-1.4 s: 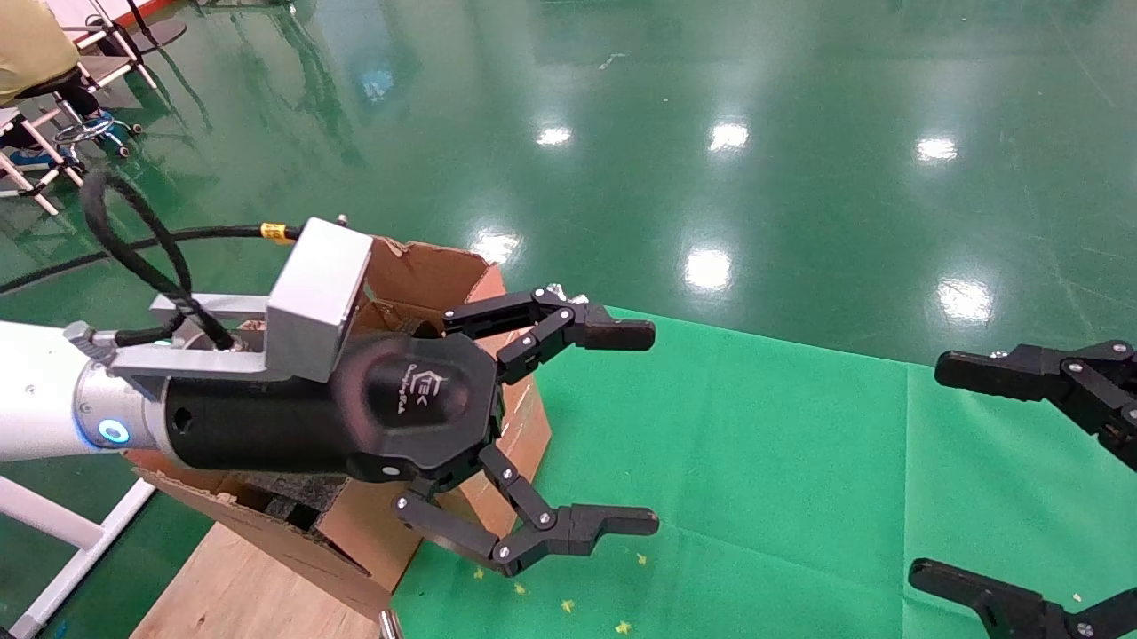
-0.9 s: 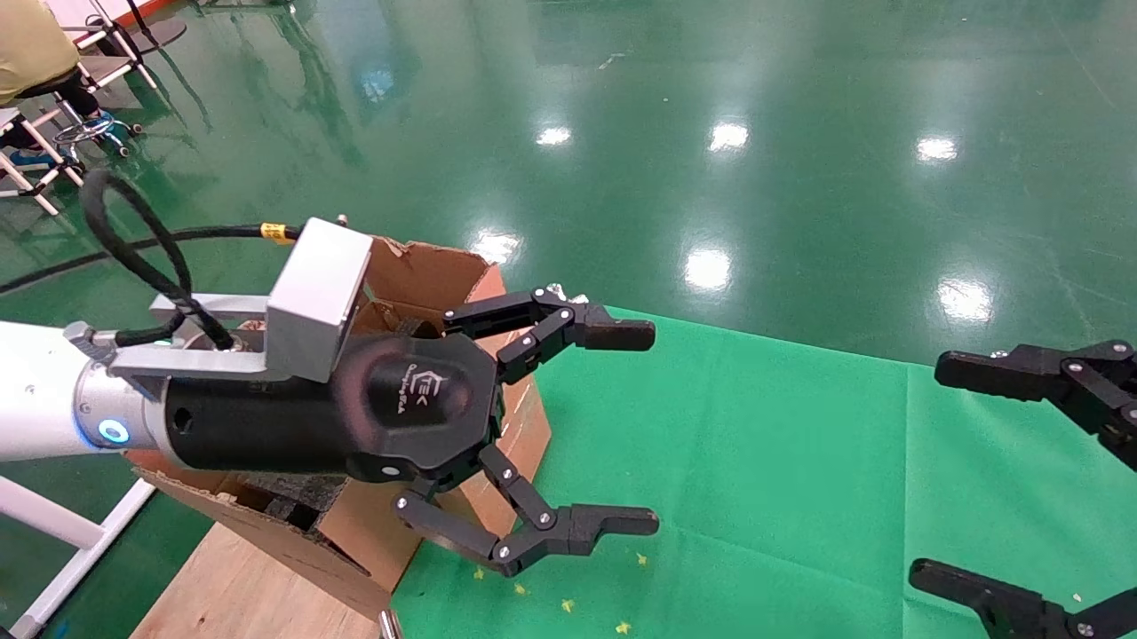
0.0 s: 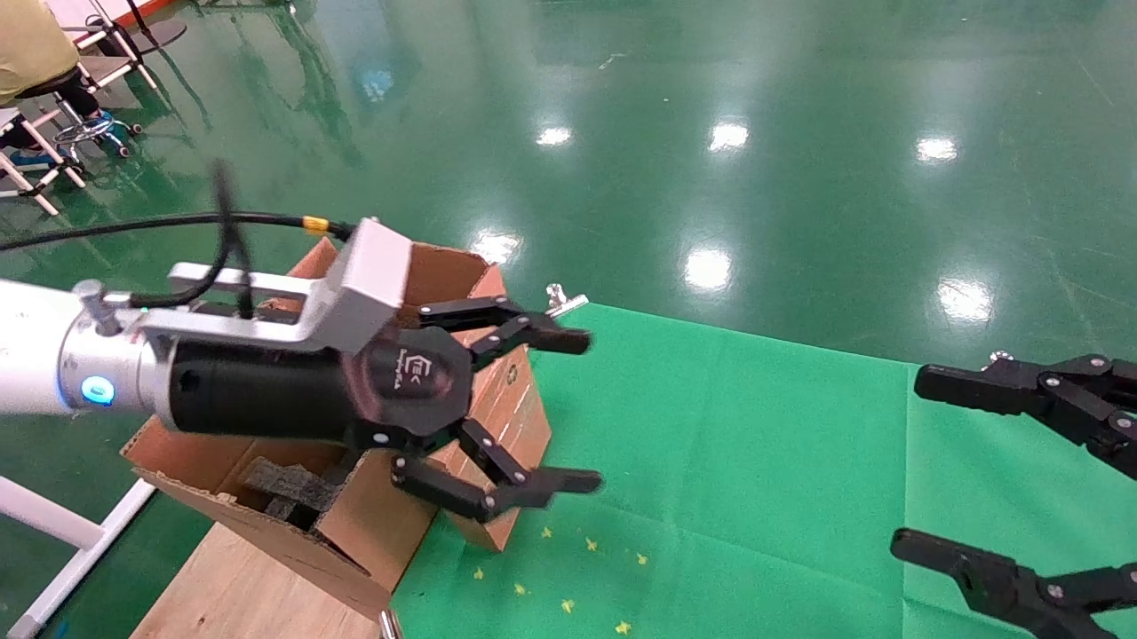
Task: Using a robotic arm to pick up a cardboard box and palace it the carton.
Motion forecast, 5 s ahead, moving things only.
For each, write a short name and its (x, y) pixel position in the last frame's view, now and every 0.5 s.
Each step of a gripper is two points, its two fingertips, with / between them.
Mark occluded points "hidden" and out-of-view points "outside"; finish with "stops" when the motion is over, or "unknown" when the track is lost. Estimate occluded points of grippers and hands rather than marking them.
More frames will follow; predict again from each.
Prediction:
small cardboard box: (480, 435) (480, 435) (480, 435) (480, 435) (480, 435) (480, 435) (481, 436) (470, 428) (393, 364) (317, 301) (247, 268)
robot's left gripper: (575, 483)/(576, 369) (512, 442)/(501, 361) (482, 424)/(460, 361) (466, 430)/(436, 379) (469, 454)/(441, 402) (472, 459)/(444, 408) (472, 455)/(448, 412) (472, 436)/(458, 412) (453, 263)/(444, 255) (300, 159)/(290, 153) (234, 247)/(224, 242)
robot's right gripper: (1071, 626)/(1091, 447) (1046, 571)/(1059, 475) (1040, 531)/(1044, 505) (1040, 523)/(1042, 512) (1040, 523)/(1042, 512) (1041, 527)/(1043, 508) (1044, 561)/(1055, 481) (1066, 617)/(1085, 450) outside/(1108, 437) stops

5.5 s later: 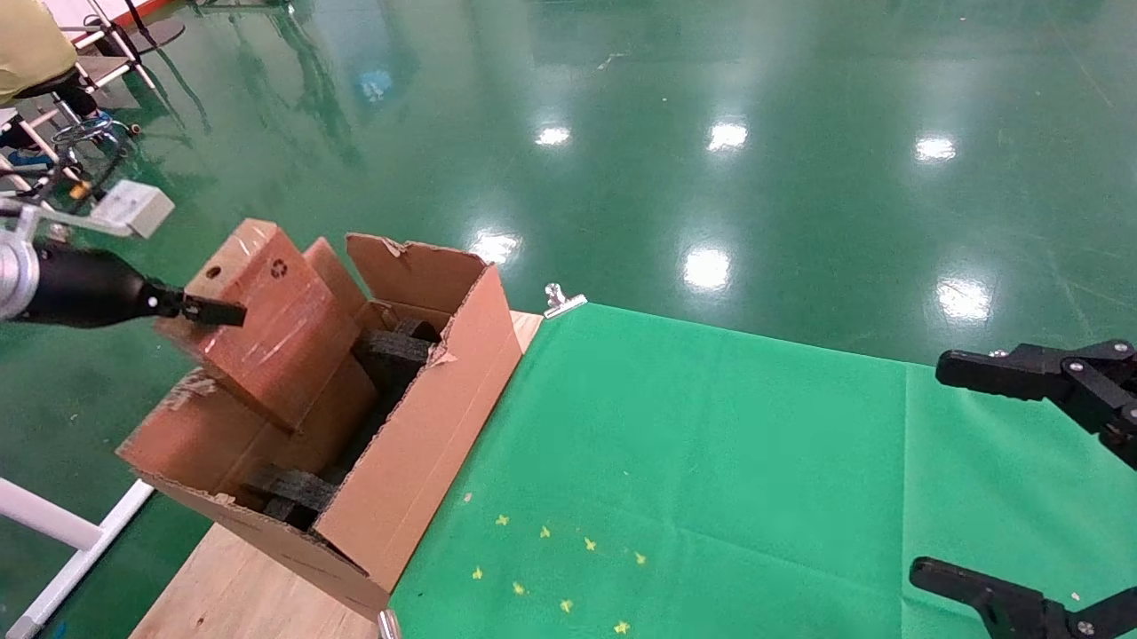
small cardboard box: (263, 327) (270, 367) (279, 392) (290, 399) (302, 406) (312, 413) (315, 421) (316, 422) (345, 448) (352, 454) (352, 454)
robot's left gripper: (237, 313)/(228, 309) (238, 356)/(229, 352) (254, 387)/(245, 383) (282, 407)/(274, 404) (293, 408)/(286, 405) (305, 415)/(298, 412) (310, 424)/(303, 421) (313, 420)/(299, 414) (326, 398)/(294, 385) (348, 288)/(302, 285) (366, 212)/(330, 225)

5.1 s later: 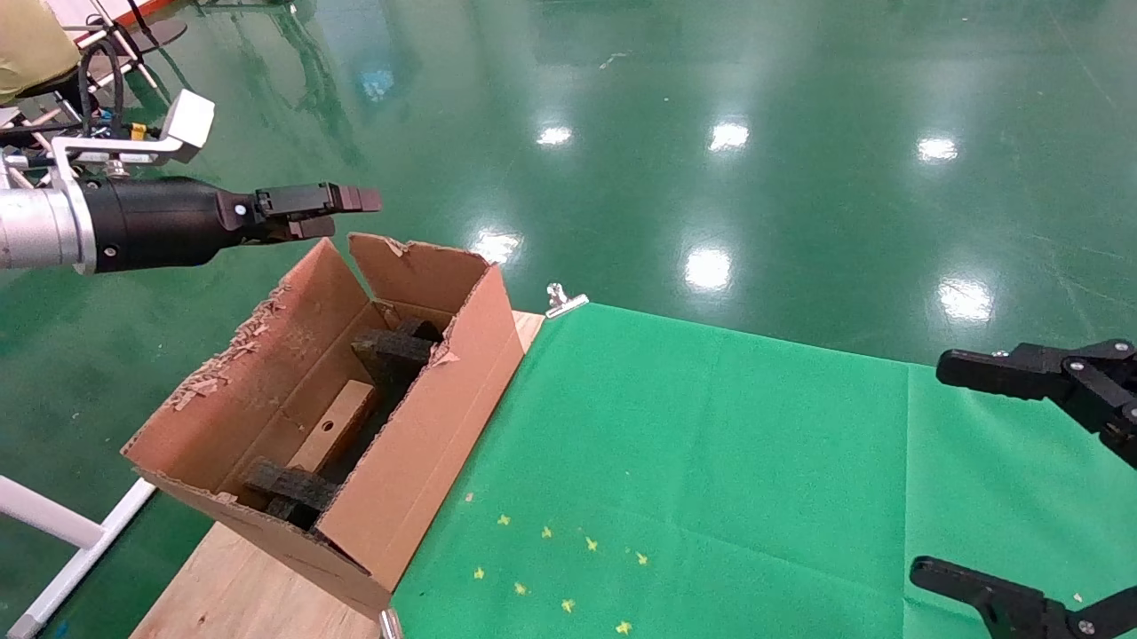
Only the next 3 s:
robot's left gripper: (369, 211)/(333, 224) (416, 212)/(381, 209) (487, 240)/(457, 210) (555, 312)/(535, 244) (612, 463)/(612, 331) (627, 563)/(639, 391) (624, 541)/(634, 378)

